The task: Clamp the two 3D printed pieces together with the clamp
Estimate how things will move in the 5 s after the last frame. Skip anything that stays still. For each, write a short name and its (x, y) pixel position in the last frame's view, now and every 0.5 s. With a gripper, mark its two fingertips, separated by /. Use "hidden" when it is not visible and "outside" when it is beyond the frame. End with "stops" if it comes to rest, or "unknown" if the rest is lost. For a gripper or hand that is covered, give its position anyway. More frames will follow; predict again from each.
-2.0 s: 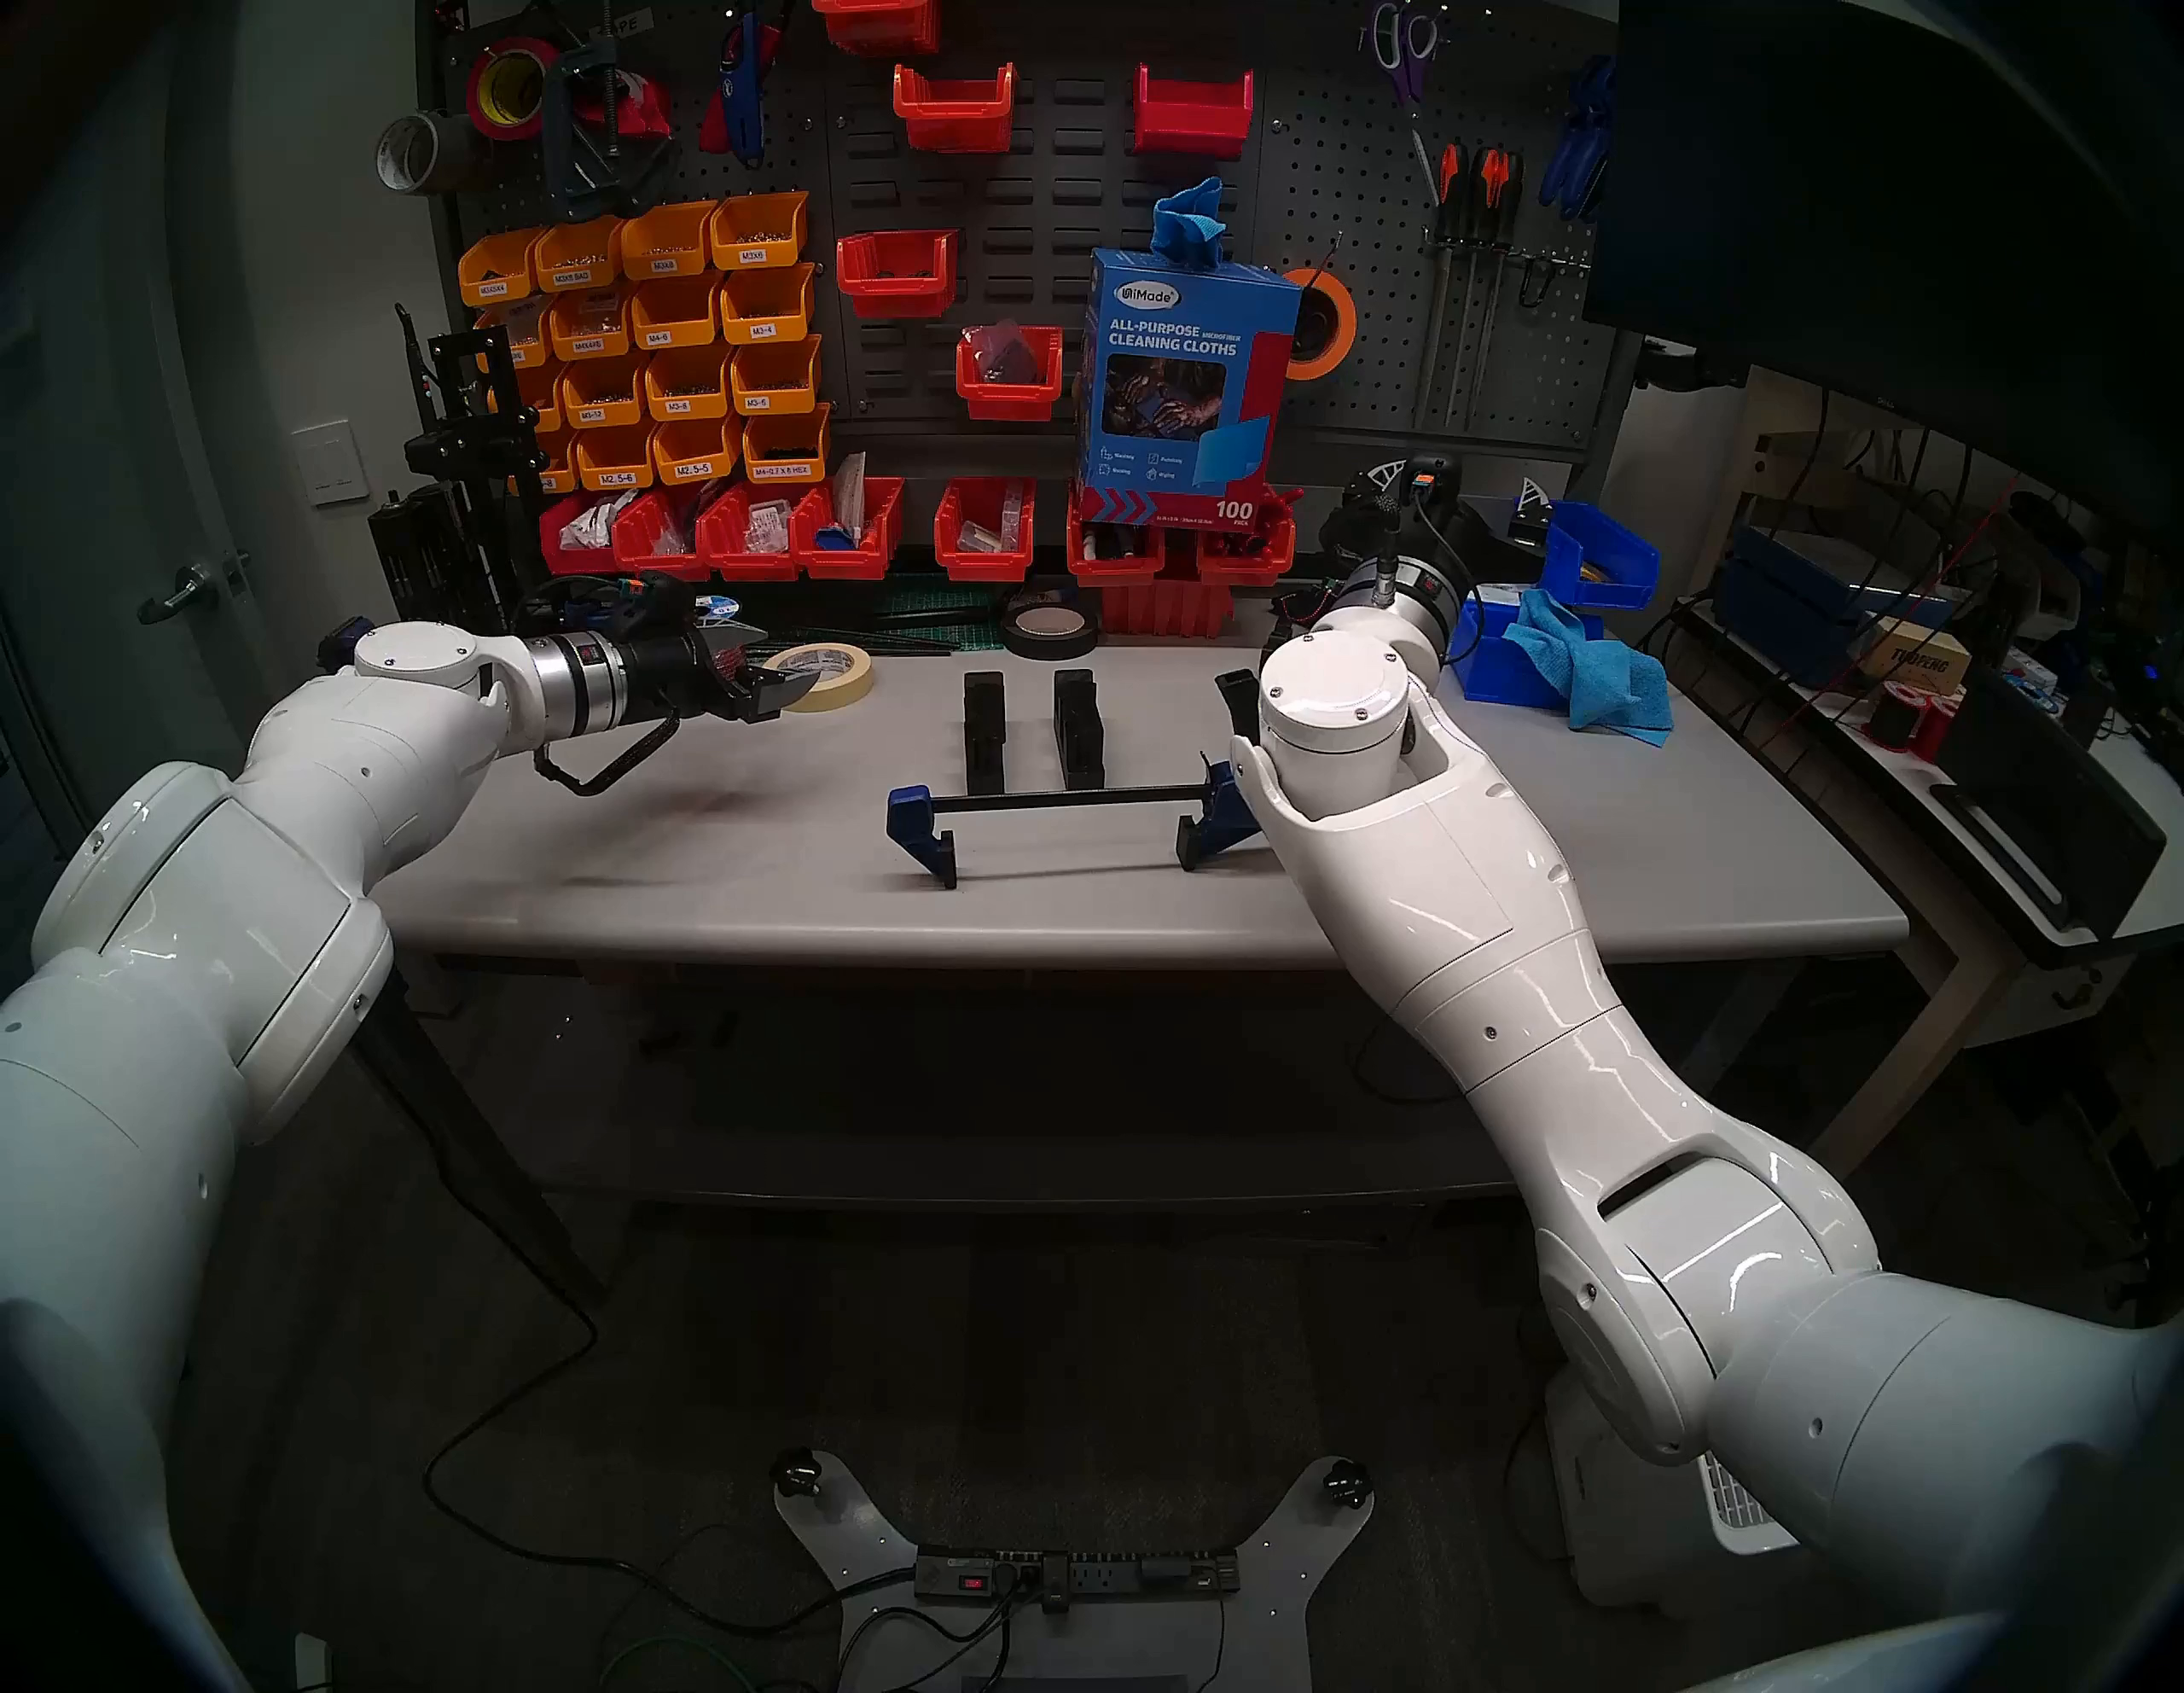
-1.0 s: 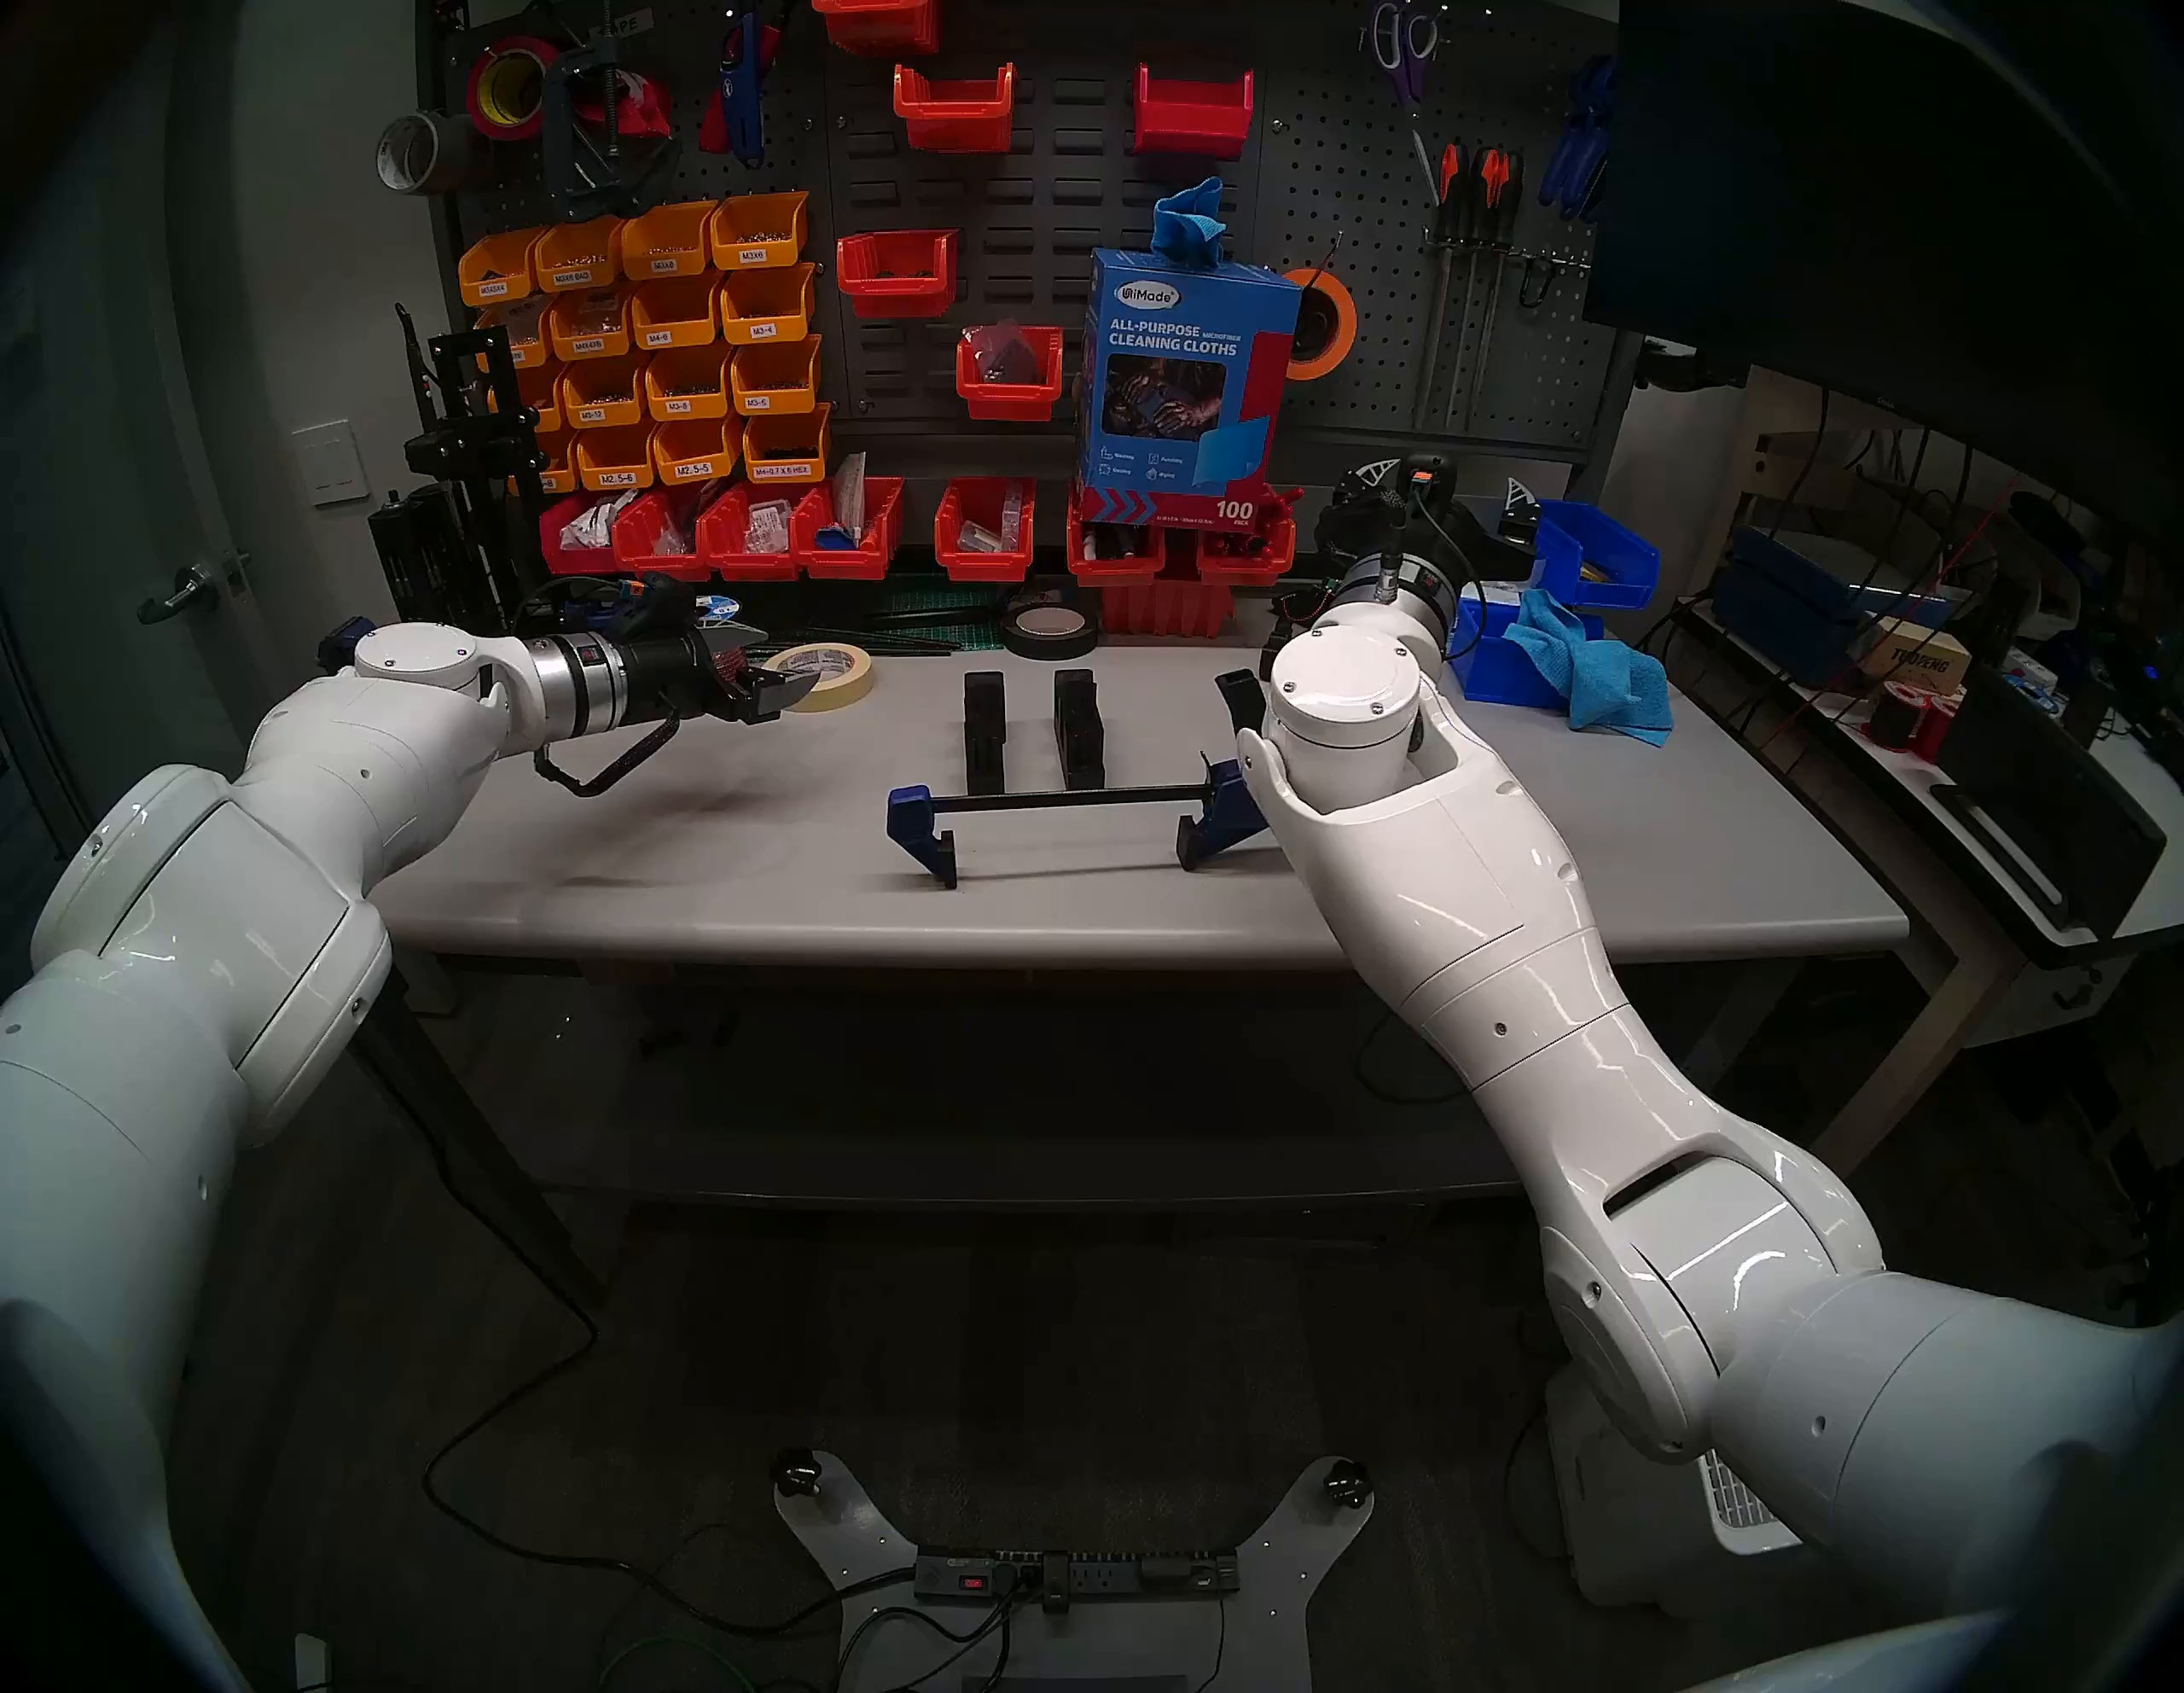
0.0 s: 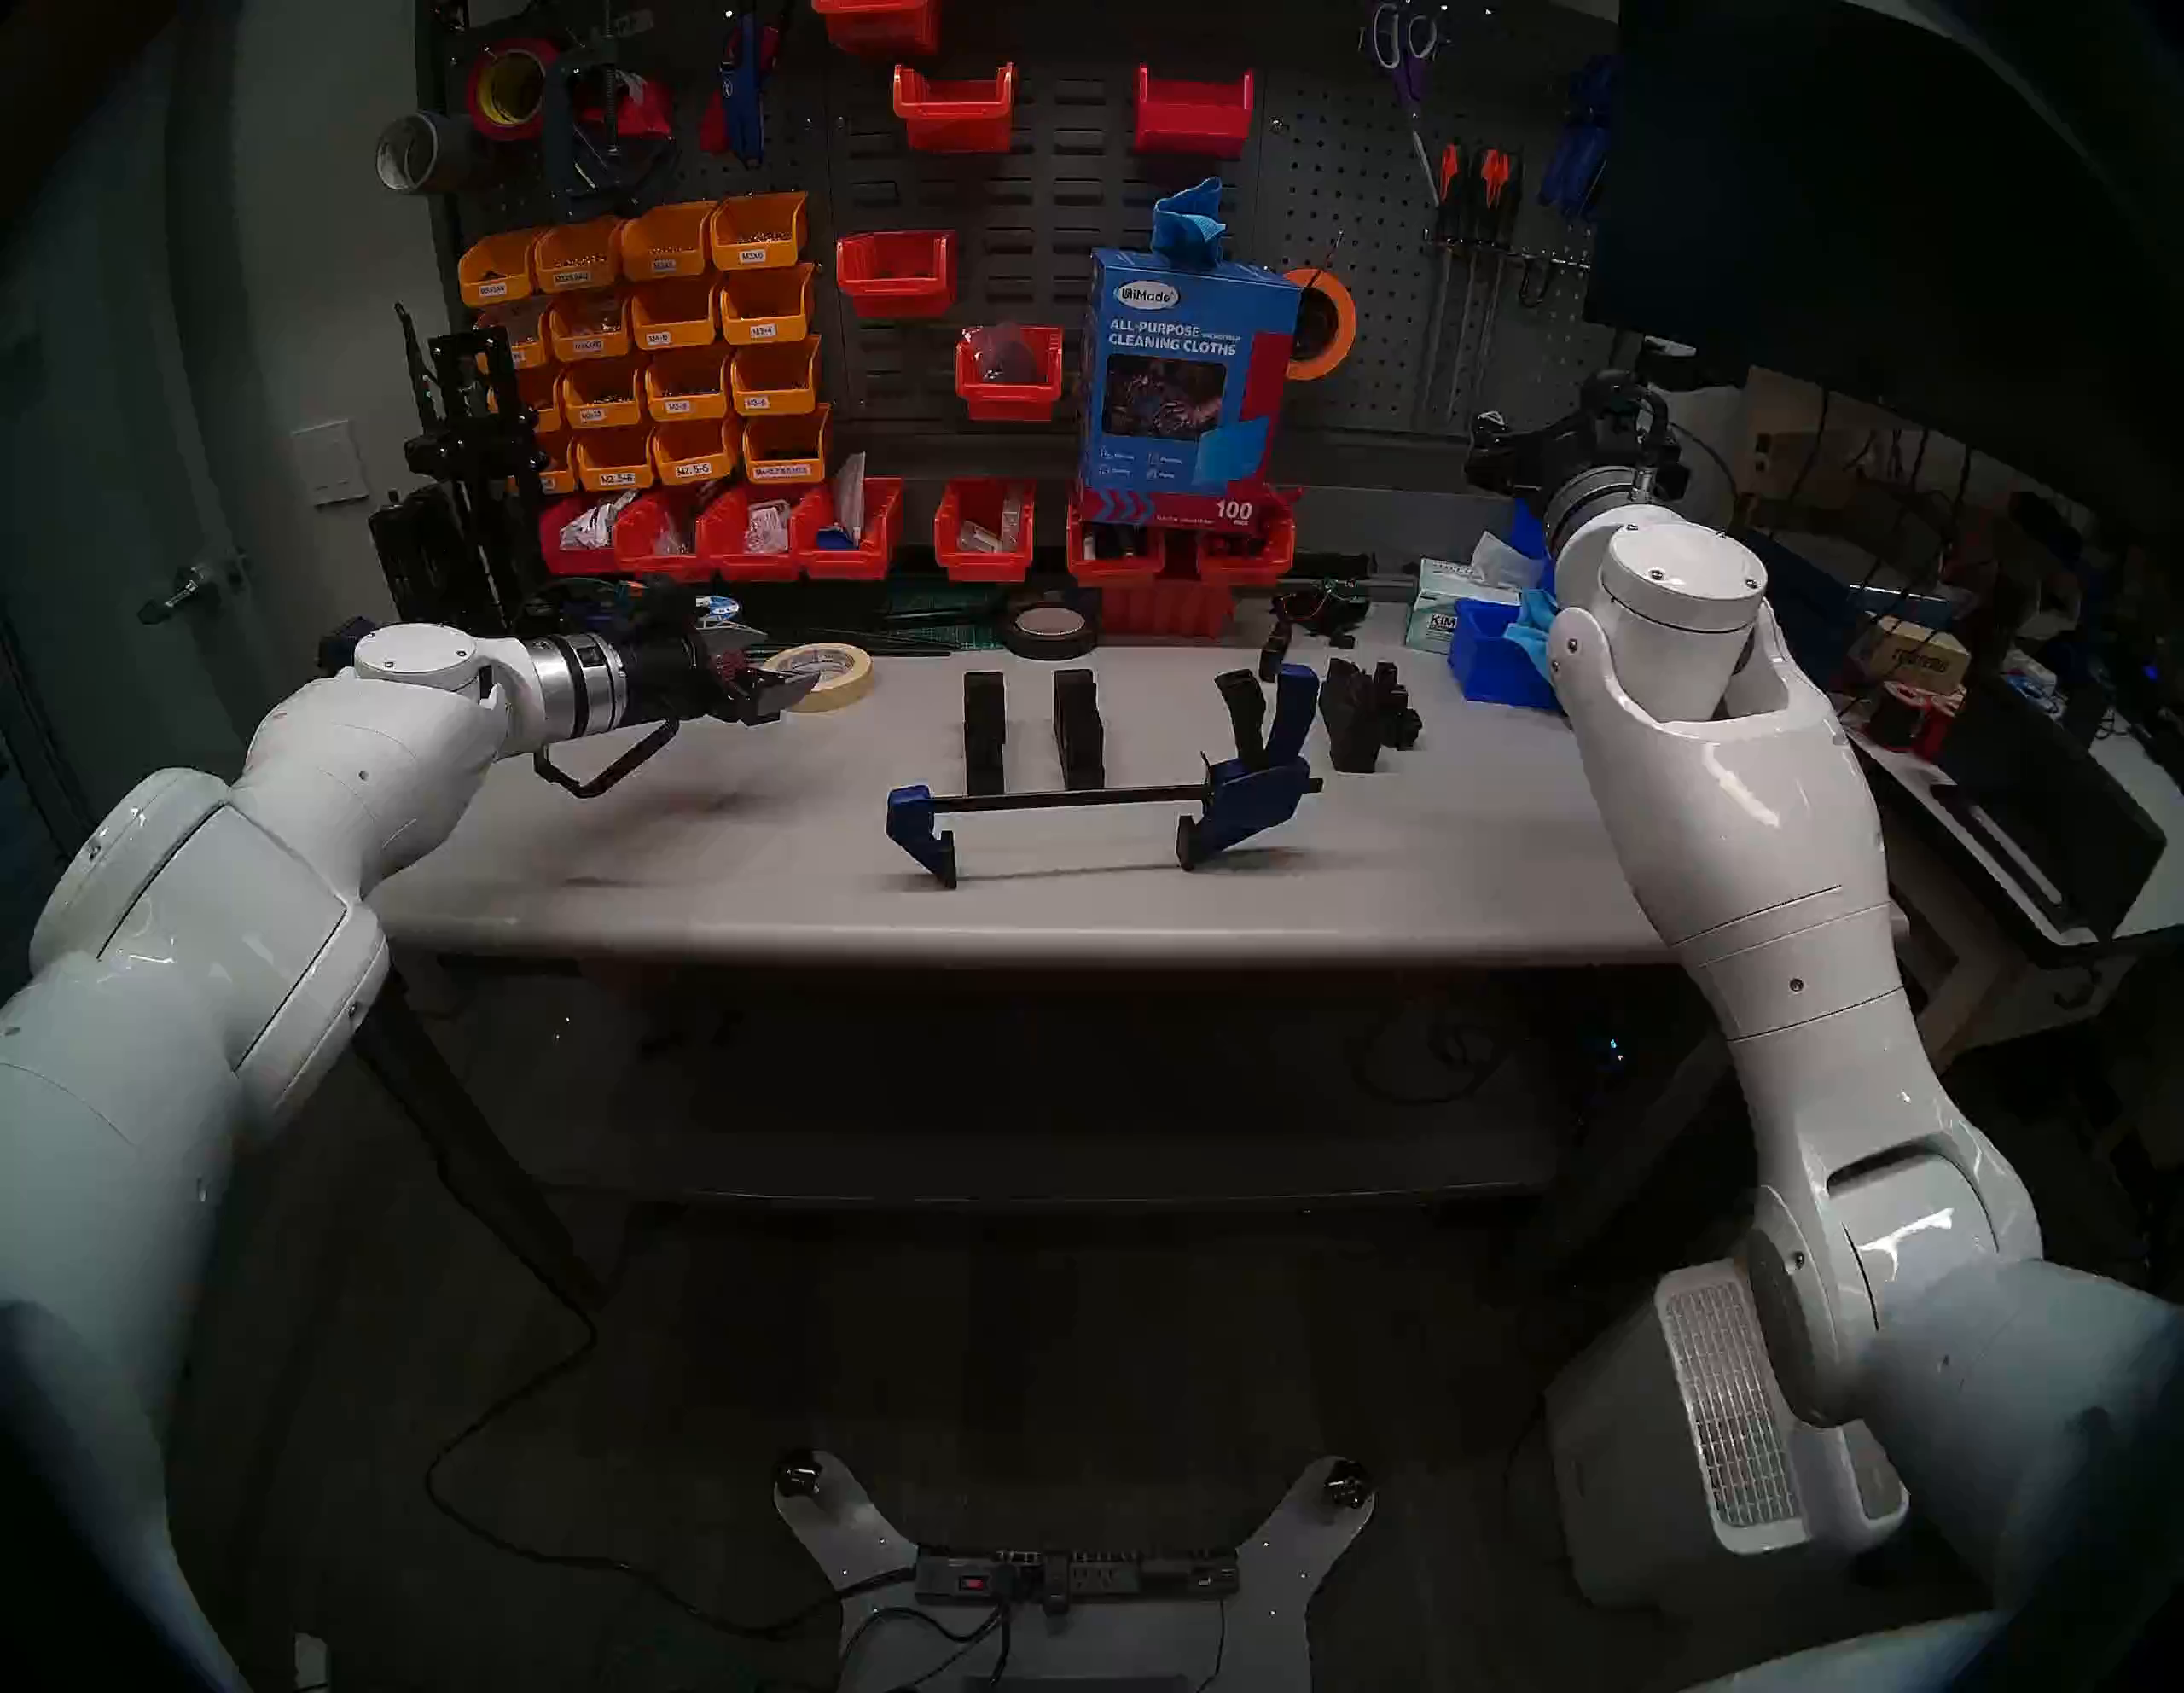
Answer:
robot's left gripper: (724, 634)/(776, 673) (724, 634)/(776, 673) (723, 634)/(776, 673) (726, 629)/(776, 673) (734, 626)/(765, 688) (773, 649)/(781, 716) (811, 727)/(813, 794) (835, 765)/(839, 828) (848, 762)/(852, 825) (861, 762)/(862, 825) (856, 791)/(856, 795)
robot's right gripper: (1616, 441)/(1509, 434) (1624, 487)/(1521, 487) (1663, 500)/(1562, 499) (1687, 499)/(1583, 493) stops

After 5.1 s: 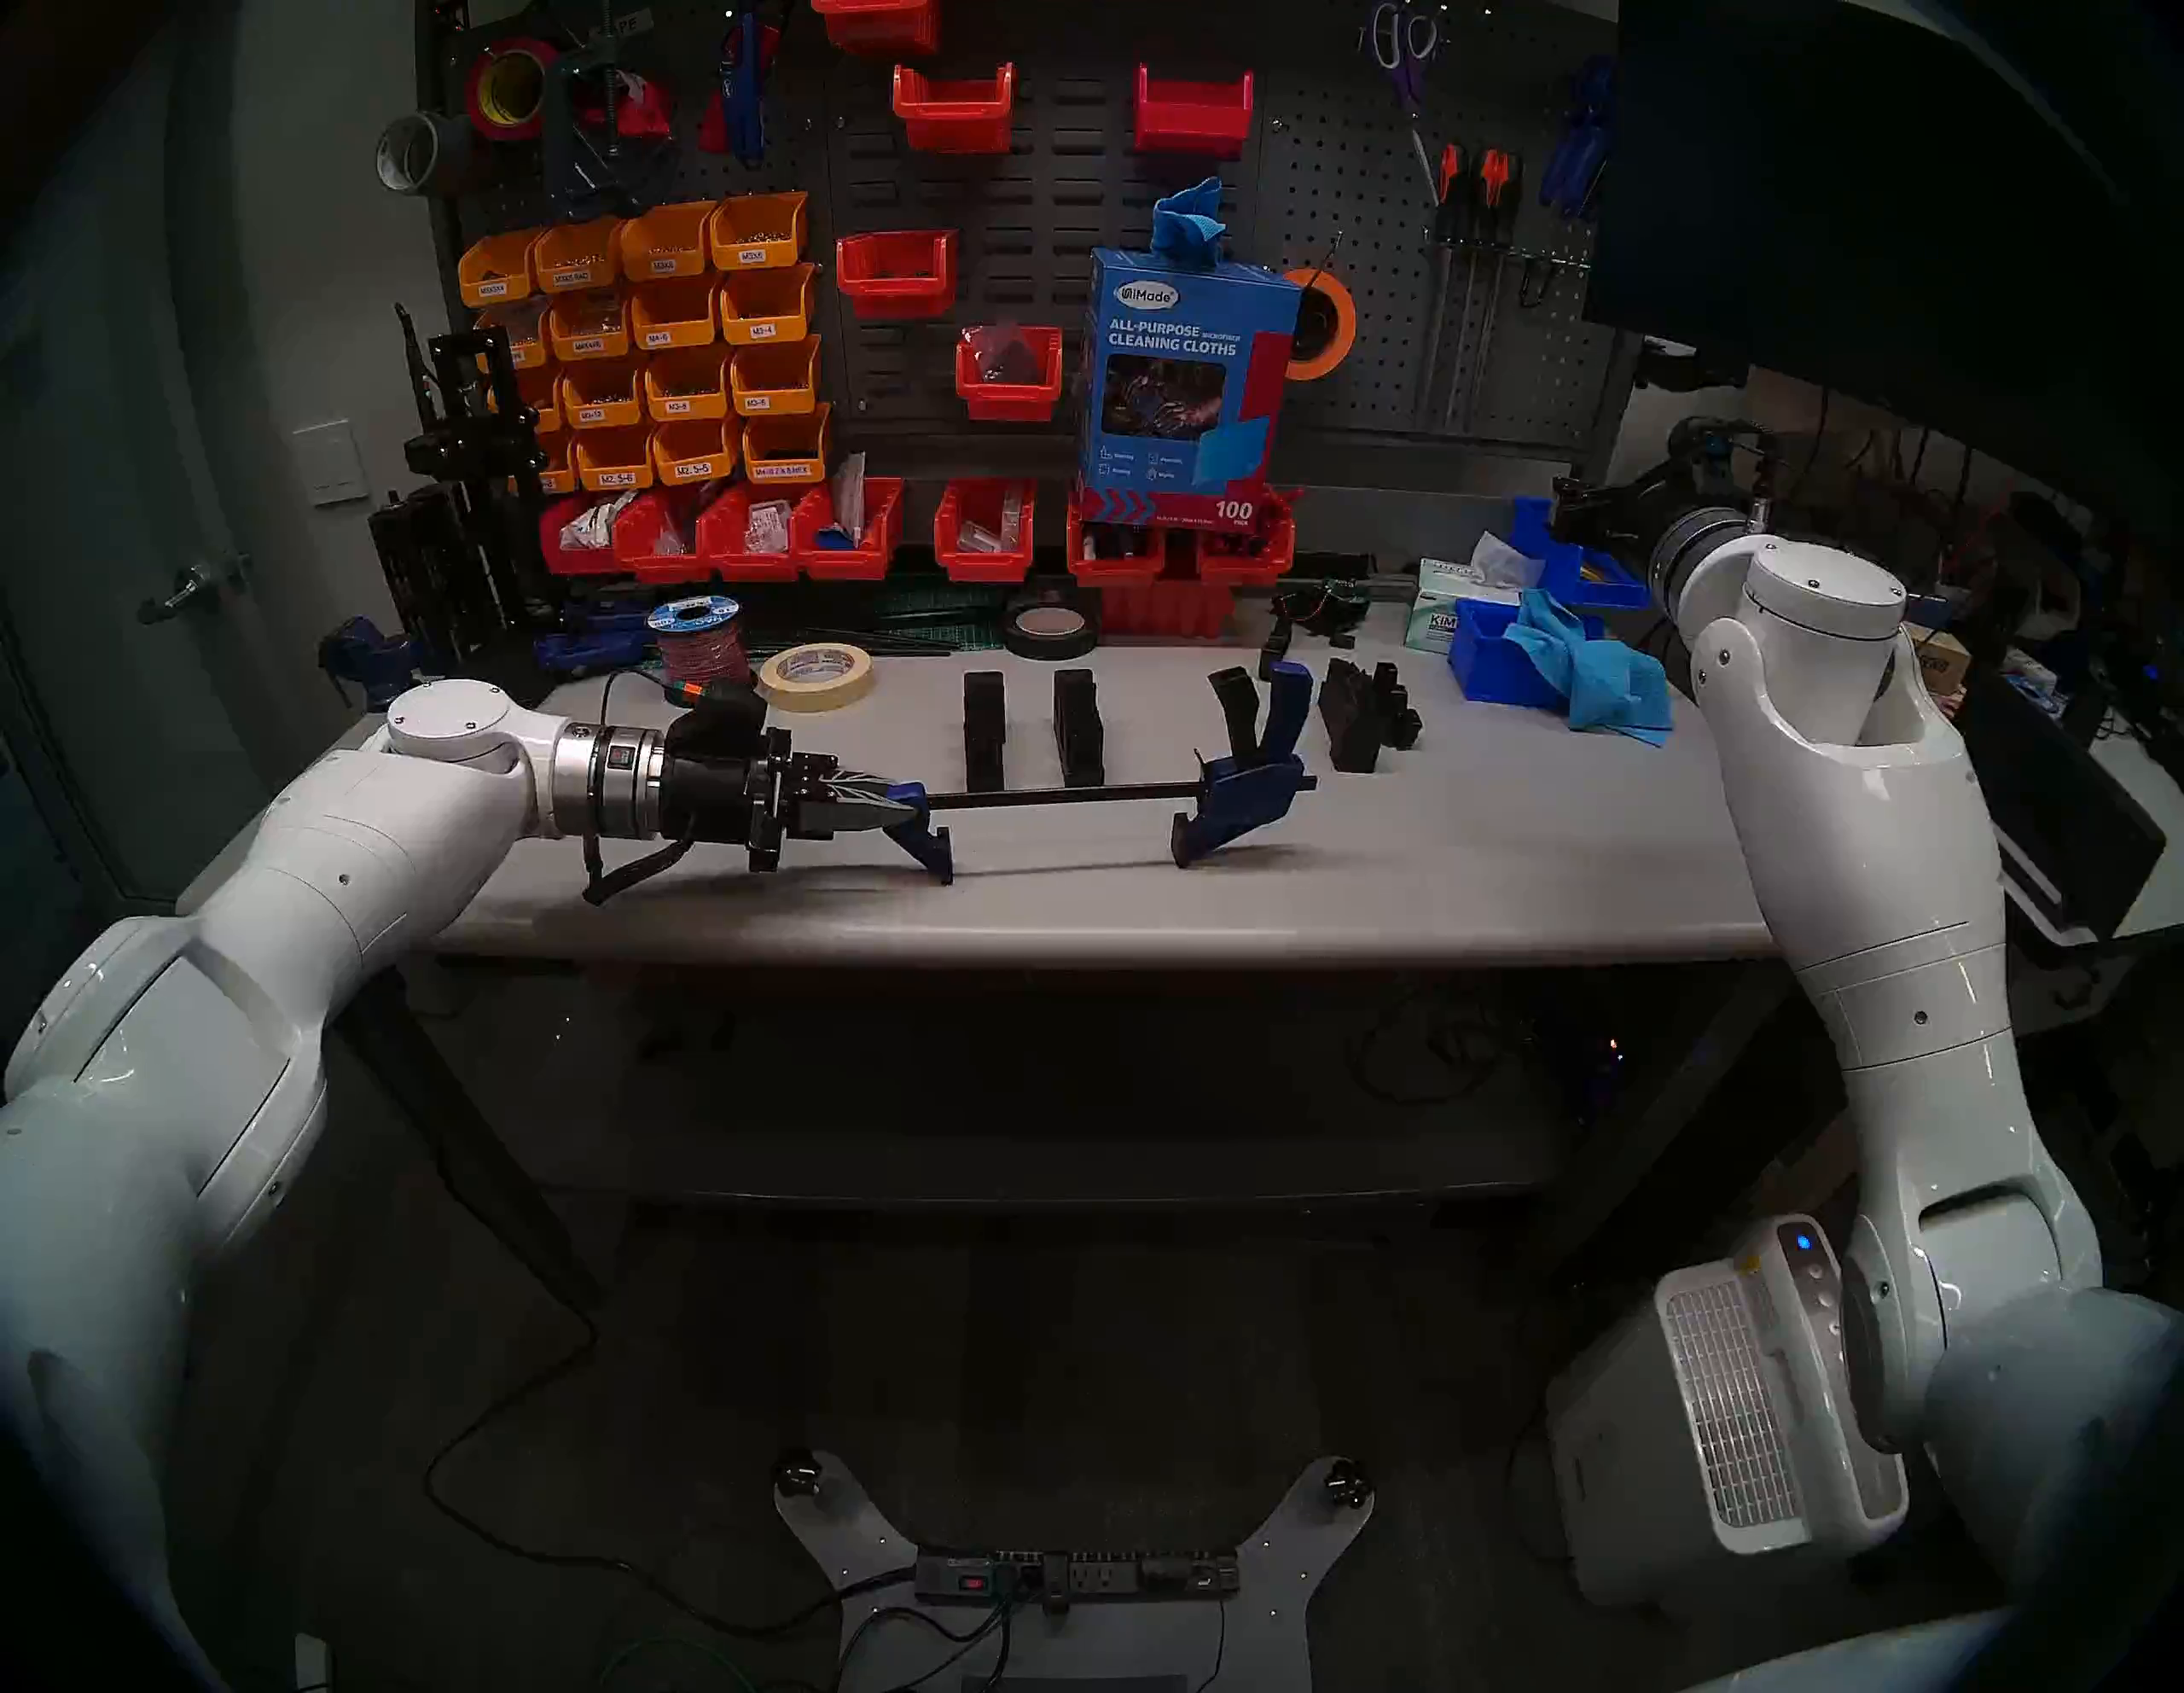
robot's right gripper: (1693, 496)/(1589, 491) (1693, 496)/(1589, 491) (1647, 488)/(1540, 491) (1536, 439)/(1422, 448) (1509, 458)/(1388, 454) (1432, 464)/(1309, 447) (1396, 521)/(1275, 491) (1337, 609)/(1221, 578) (1318, 668)/(1203, 642) (1308, 737)/(1194, 715) (1324, 776)/(1213, 753)

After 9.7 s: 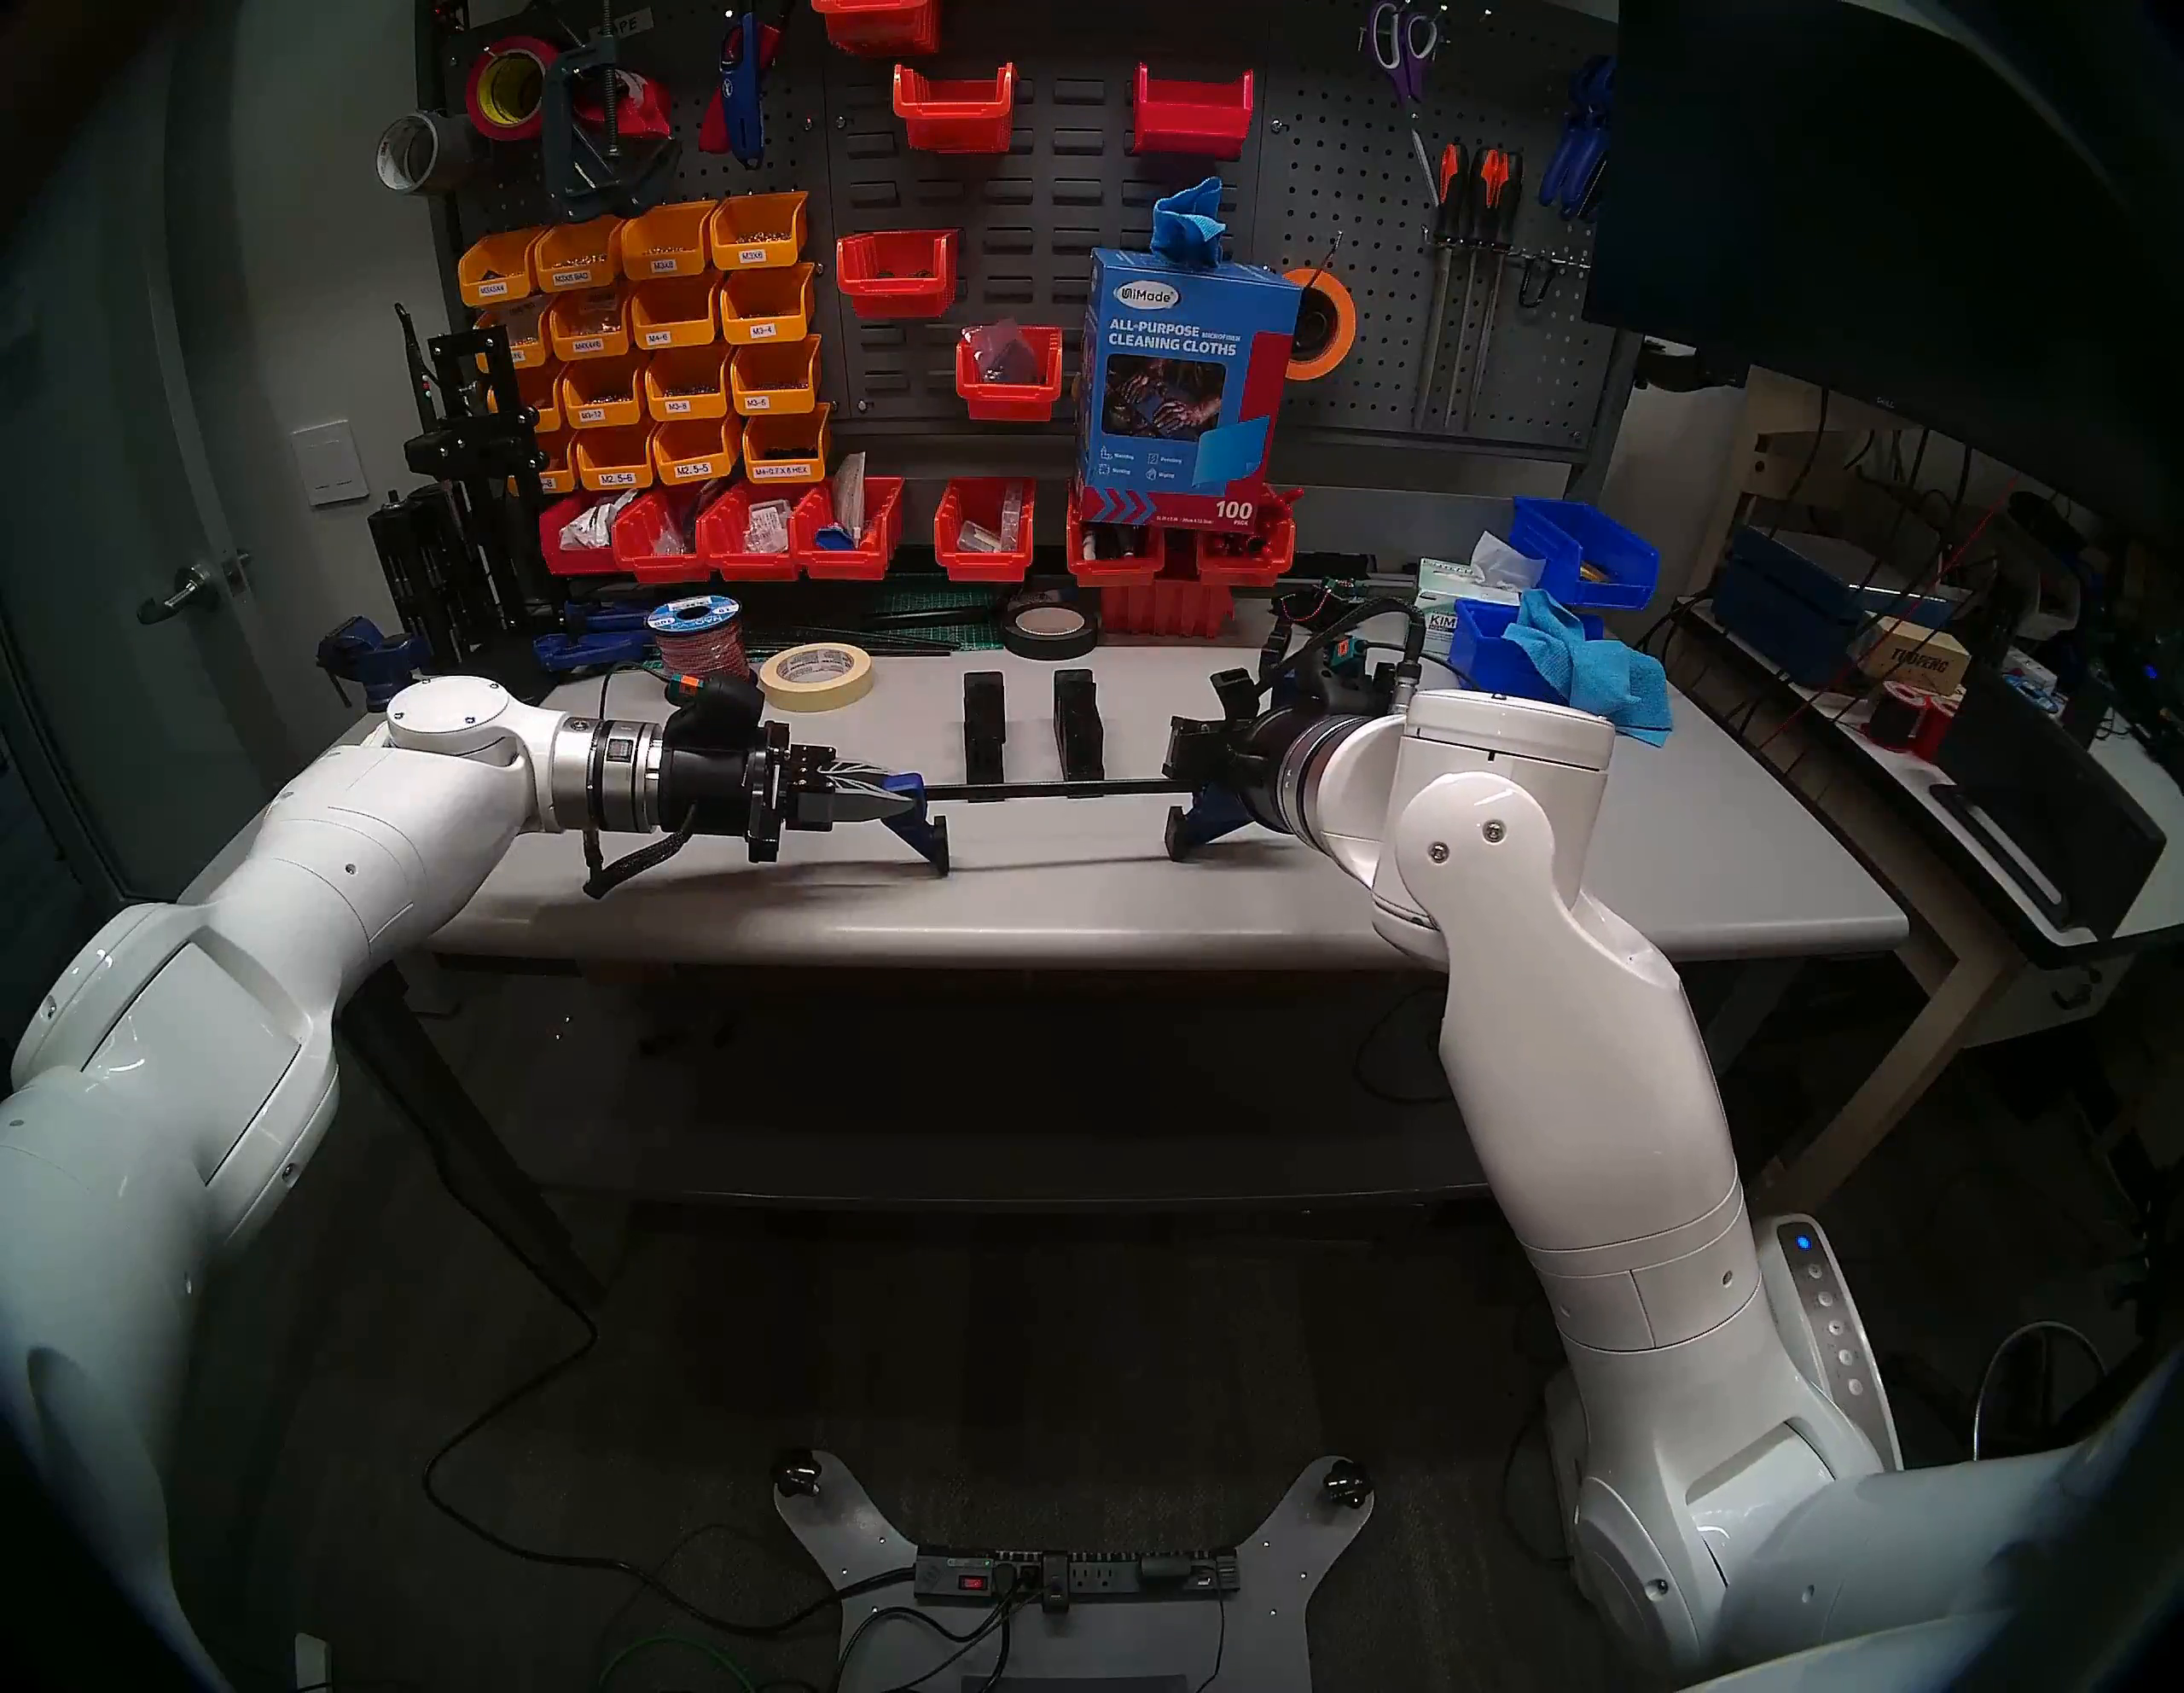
robot's right gripper: (1311, 765)/(1205, 746) (1312, 767)/(1206, 747) (1297, 769)/(1192, 752) (1263, 767)/(1215, 760) (1159, 859)/(1156, 859) (1212, 840)/(1134, 831) (1237, 807)/(1133, 795) (1260, 770)/(1152, 759) (1263, 748)/(1157, 738) (1256, 743)/(1151, 735) (1283, 753)/(1177, 743)

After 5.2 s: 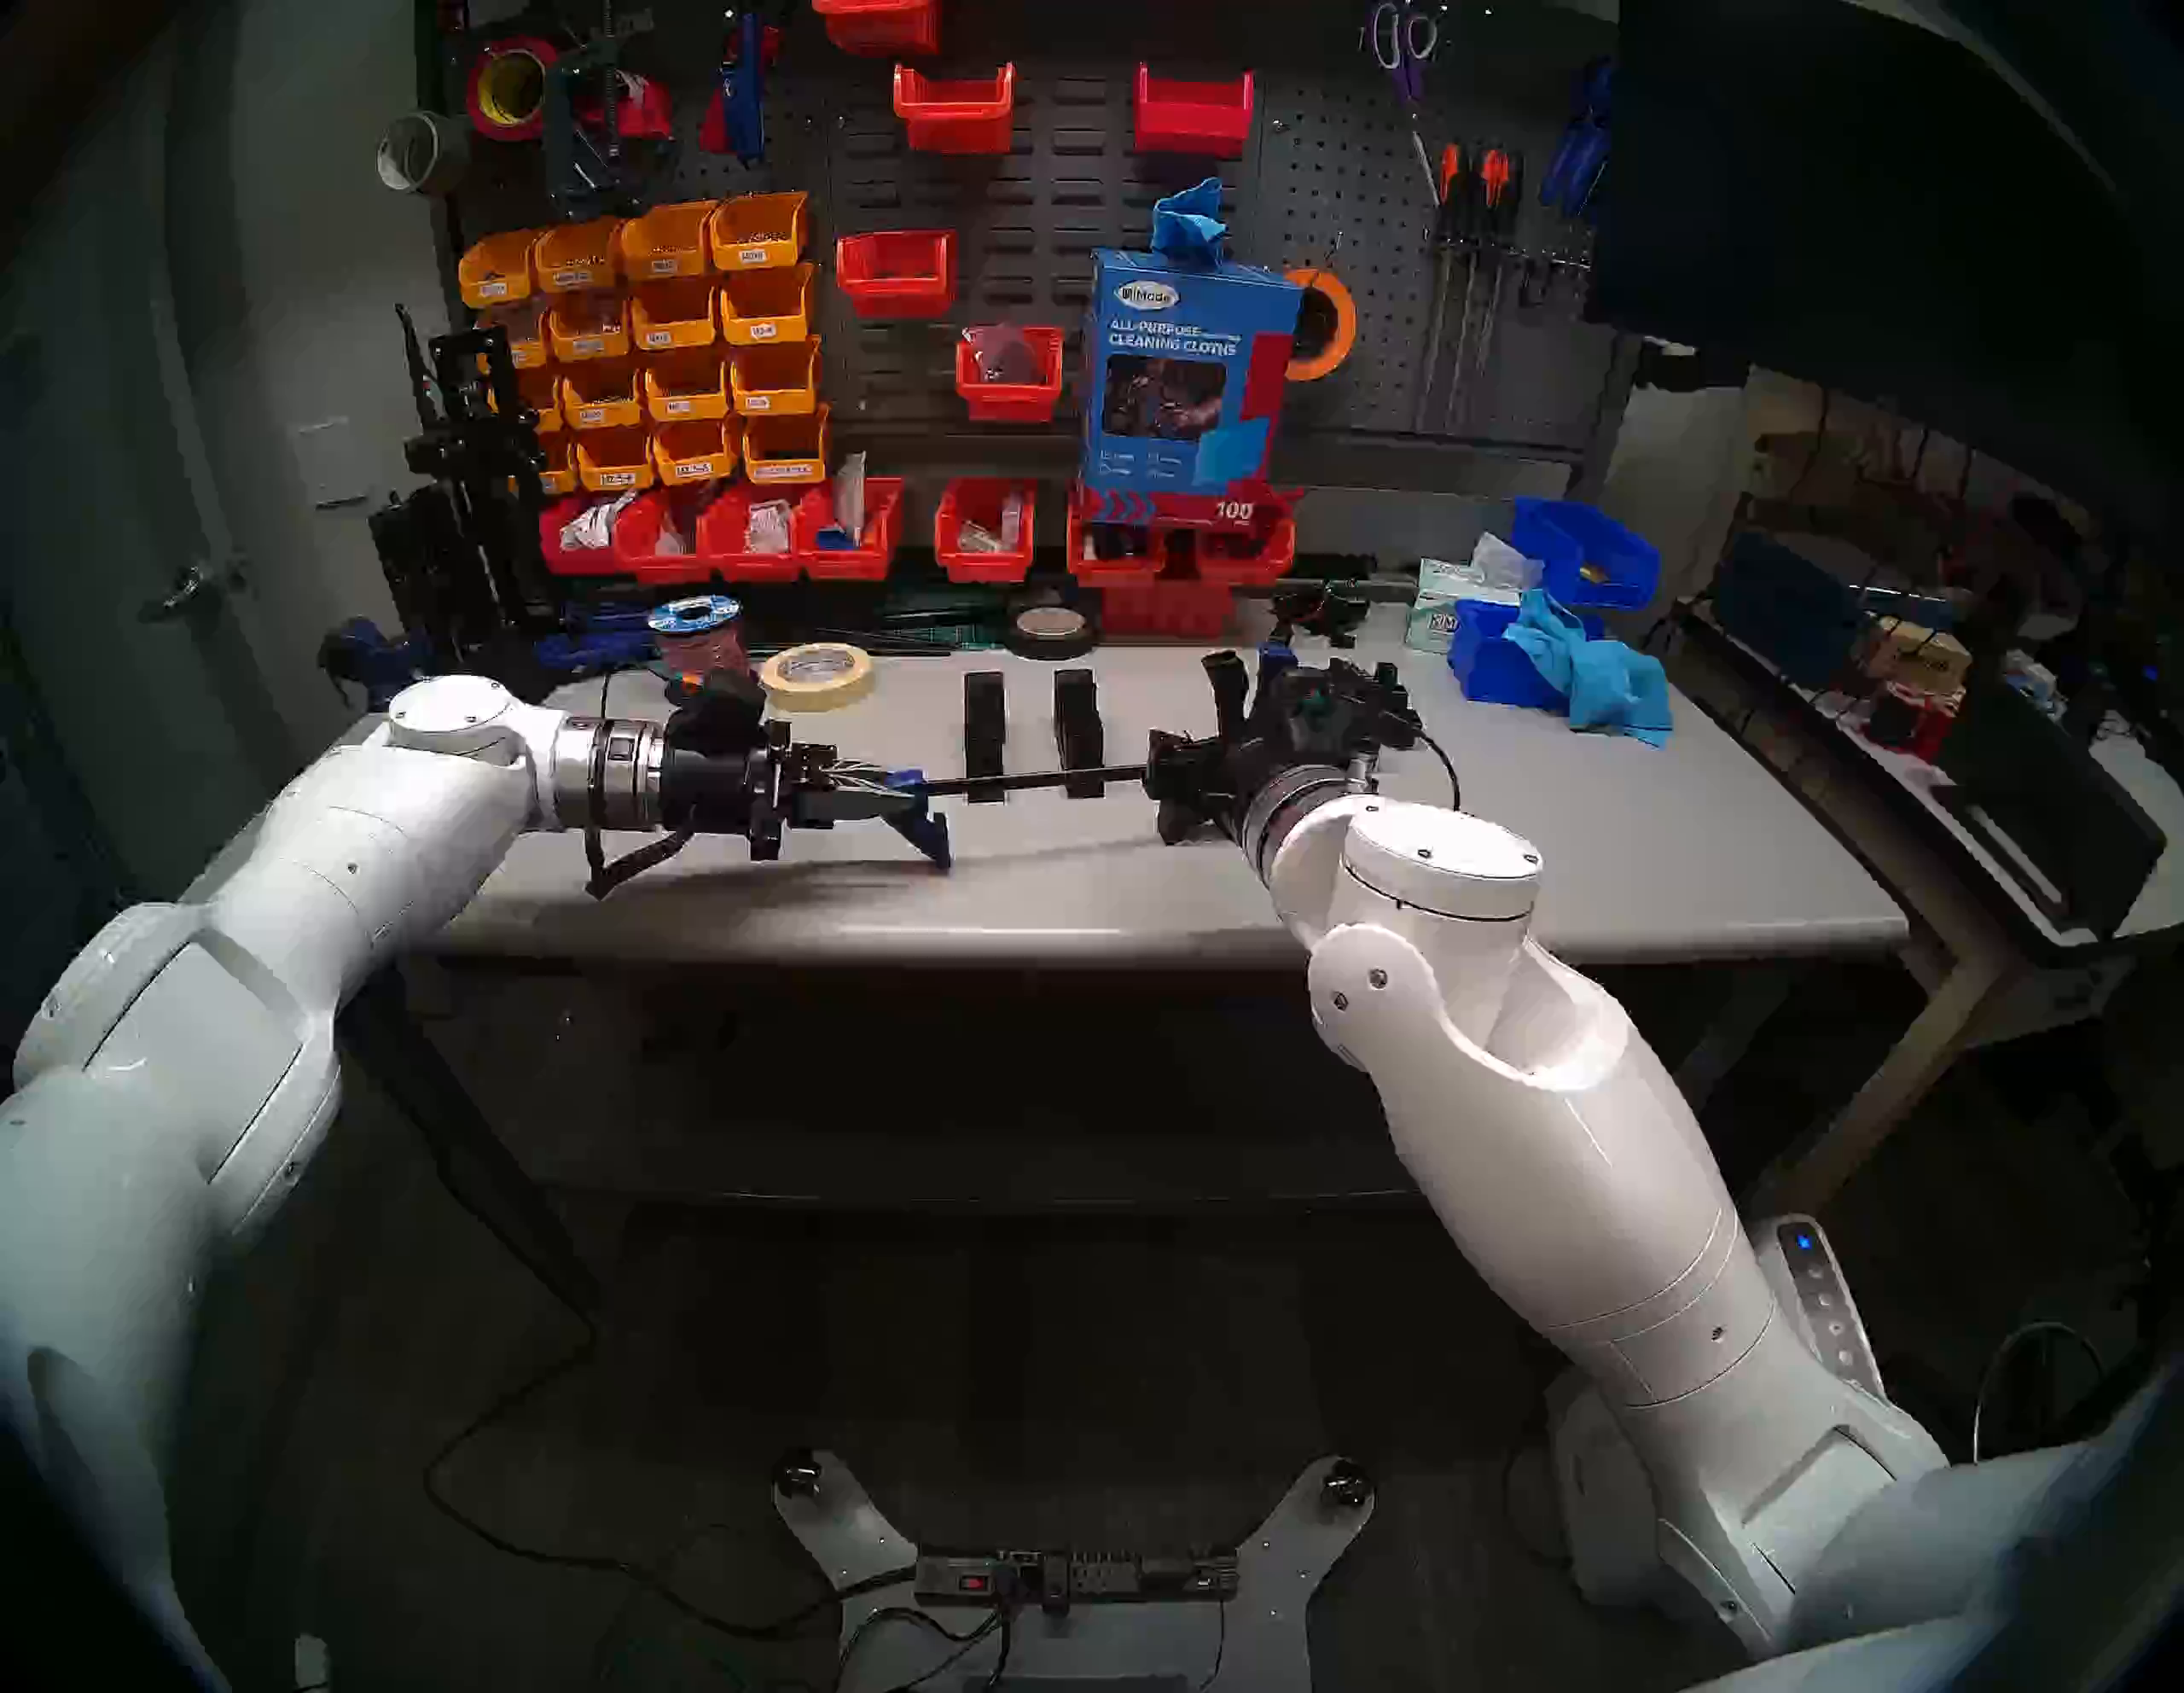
robot's right gripper: (1291, 763)/(1185, 754) (1292, 776)/(1188, 767) (1294, 772)/(1191, 765) (1275, 765)/(1177, 761) (1272, 744)/(1173, 741) (1273, 736)/(1175, 736) (1260, 727)/(1165, 732) (1277, 690)/(1179, 696) (1277, 689)/(1179, 695) (1258, 711)/(1163, 719) (1260, 705)/(1165, 713)

